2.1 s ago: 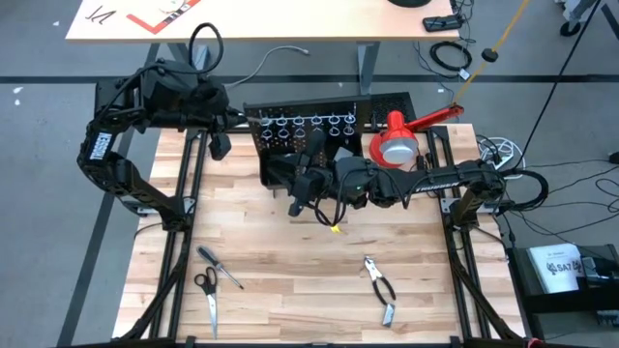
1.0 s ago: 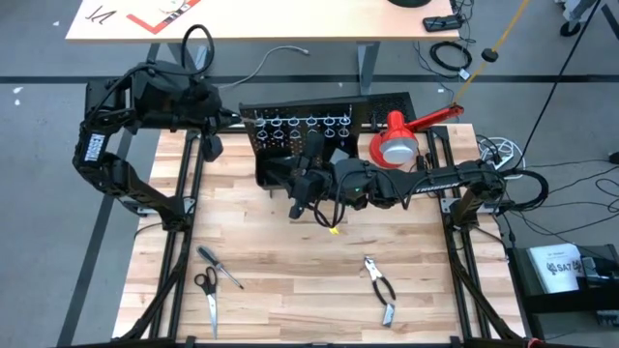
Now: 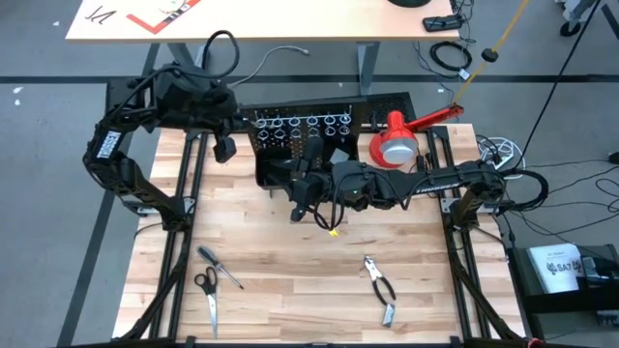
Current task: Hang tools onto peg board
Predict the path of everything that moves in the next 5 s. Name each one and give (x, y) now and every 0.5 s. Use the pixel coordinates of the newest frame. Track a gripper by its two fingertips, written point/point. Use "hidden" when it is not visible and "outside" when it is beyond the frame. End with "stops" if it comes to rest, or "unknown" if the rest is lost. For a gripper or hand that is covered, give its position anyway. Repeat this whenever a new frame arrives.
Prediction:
small silver wrench: (257, 124) (252, 123) (246, 123) stops
robot's left gripper: (247, 122)/(248, 123) (240, 119)/(240, 121) (234, 119)/(234, 120) (233, 120)/(234, 122) (234, 122)/(235, 124) (236, 123)/(236, 124) (236, 123)/(236, 124) (236, 123)/(236, 124) (236, 122)/(236, 124) (237, 119)/(237, 121) (238, 116)/(239, 118)
robot's right gripper: (269, 173)/(271, 162) (269, 173)/(271, 162) (269, 173)/(271, 162) (261, 164)/(263, 154) (256, 147)/(258, 139) (258, 153)/(259, 144) (258, 145)/(260, 137) (261, 138)/(263, 131) (262, 135)/(262, 134) stops

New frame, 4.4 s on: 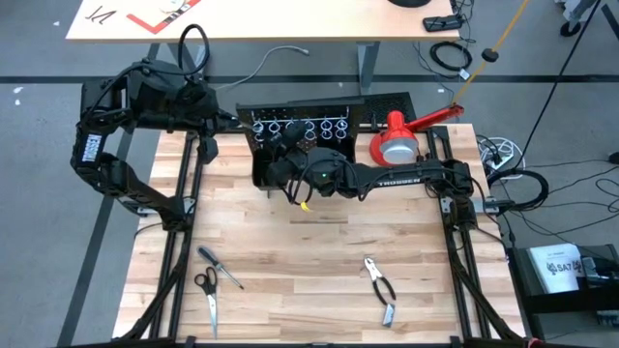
small silver wrench: (246, 126) (244, 123) (242, 121) (240, 119) (241, 120) (241, 121) (244, 128) (247, 140) (264, 170) (276, 186) (279, 190)
robot's left gripper: (237, 120)/(238, 122) (238, 116)/(239, 118) (234, 113)/(234, 115) (230, 115)/(230, 117) (230, 116)/(230, 117) (230, 116)/(231, 118) (231, 118)/(231, 119) (235, 136)/(235, 138) (258, 168)/(258, 169) (269, 180)/(268, 182) (272, 184)/(272, 185)
robot's right gripper: (262, 136)/(262, 136) (262, 137)/(262, 136) (262, 137)/(262, 137) (262, 138)/(262, 137) (259, 146)/(260, 141) (258, 153)/(259, 143) (257, 167)/(257, 158) (262, 189)/(267, 178) (282, 185)/(289, 168) (277, 199)/(282, 183) (277, 194)/(280, 184)

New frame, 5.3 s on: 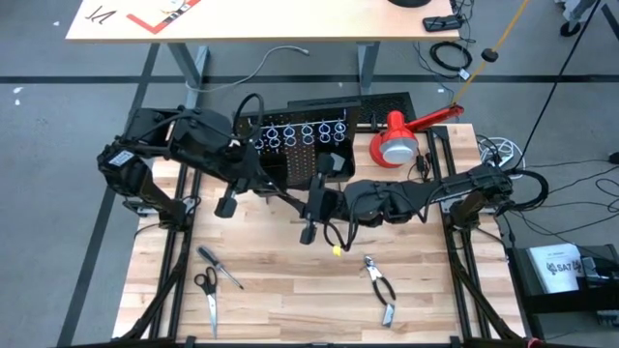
small silver wrench: (280, 192) (282, 189) (283, 186) (291, 129) (298, 109) (306, 109) (300, 111) (298, 116) (299, 120) (299, 123) (303, 127)
robot's left gripper: (274, 185)/(273, 187) (278, 189)/(277, 190) (274, 157)/(271, 174) (231, 116)/(232, 136) (210, 109)/(210, 129) (209, 110)/(209, 130) (209, 110)/(209, 130) (208, 109)/(208, 130) (180, 98)/(178, 119) (167, 94)/(166, 116) (168, 94)/(166, 116)
robot's right gripper: (277, 193)/(279, 186) (278, 192)/(278, 192) (280, 183)/(280, 183) (294, 125)/(295, 125) (298, 112)/(298, 111) (304, 112)/(305, 112) (300, 113)/(301, 113) (300, 115)/(300, 115) (301, 120)/(301, 120) (301, 122)/(302, 121) (299, 125)/(304, 120)

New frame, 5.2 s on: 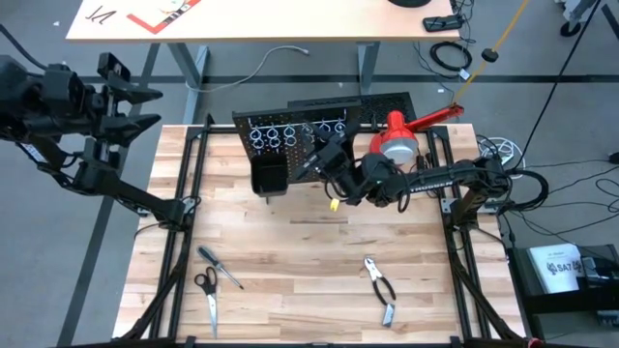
black-handled pliers: (379, 280) (379, 280) (379, 280) (379, 280) (379, 280) (379, 280) (379, 280) (379, 280) (379, 280) (378, 281) (360, 263)
robot's left gripper: (169, 95)/(167, 117) (170, 98)/(169, 119) (219, 124)/(218, 144) (243, 130)/(242, 150) (240, 128)/(240, 148) stops
robot's right gripper: (299, 125)/(305, 120) (304, 133)/(315, 124) (321, 182)/(329, 169) (352, 237)/(357, 224) (374, 272)/(377, 260) (386, 289)/(390, 279) (408, 279)/(414, 272) (388, 284)/(392, 275) (384, 286)/(388, 278) (383, 279)/(386, 274) (380, 274)/(380, 273)

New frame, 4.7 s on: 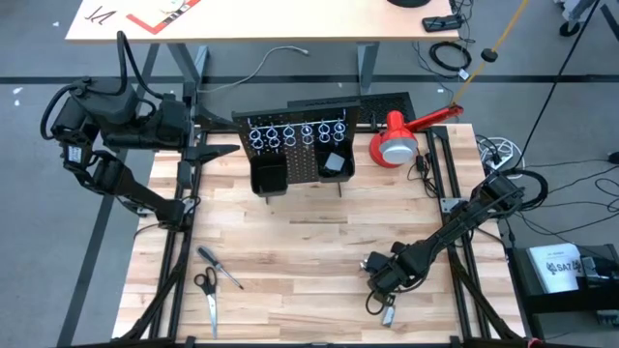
black-handled pliers: (377, 281) (348, 252) (318, 222) (291, 181) (282, 140) (286, 117) (288, 112) (289, 109) (293, 107) (290, 108) (287, 110)
robot's left gripper: (239, 126)/(239, 145) (239, 125)/(239, 145) (239, 121)/(239, 141) (233, 116)/(233, 136) (218, 109)/(217, 130) stops
robot's right gripper: (384, 276)/(384, 275) (367, 271)/(367, 270) (327, 242)/(327, 240) (294, 181)/(296, 179) (281, 135)/(283, 134) (285, 117)/(286, 115) (287, 114)/(289, 112) (289, 113)/(290, 112) (290, 111)/(292, 110) (289, 113)/(291, 111) (285, 114)/(287, 113)

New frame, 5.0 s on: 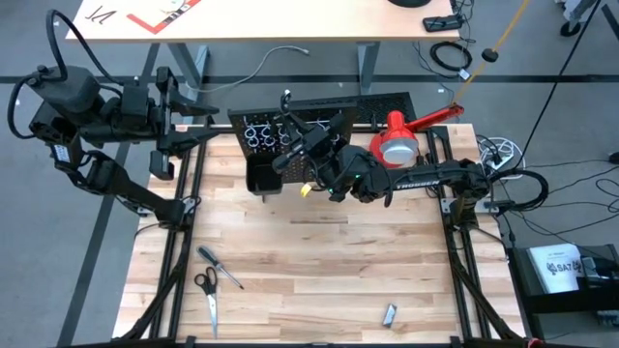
black-handled pliers: (287, 110) (287, 112) (286, 114) (286, 117) (283, 120) (280, 118) (280, 112) (278, 110) (277, 108) (275, 112) (273, 114)
robot's left gripper: (218, 110)/(218, 131) (223, 119)/(223, 139) (257, 118)/(261, 138) (273, 109)/(278, 127) (272, 114)/(273, 118) (266, 111)/(267, 114) (272, 110)/(273, 113) (272, 114)/(272, 117) (272, 113)/(273, 116) (268, 113)/(268, 117) (268, 115)/(268, 119)
robot's right gripper: (285, 114)/(287, 113) (286, 110)/(288, 109) (284, 116)/(286, 115) (283, 122)/(285, 121) (283, 123)/(285, 122) (284, 124)/(284, 124) (283, 130)/(283, 129) (293, 143)/(294, 143) (302, 146)/(302, 145) (310, 145)/(311, 145) (312, 144)/(313, 144)

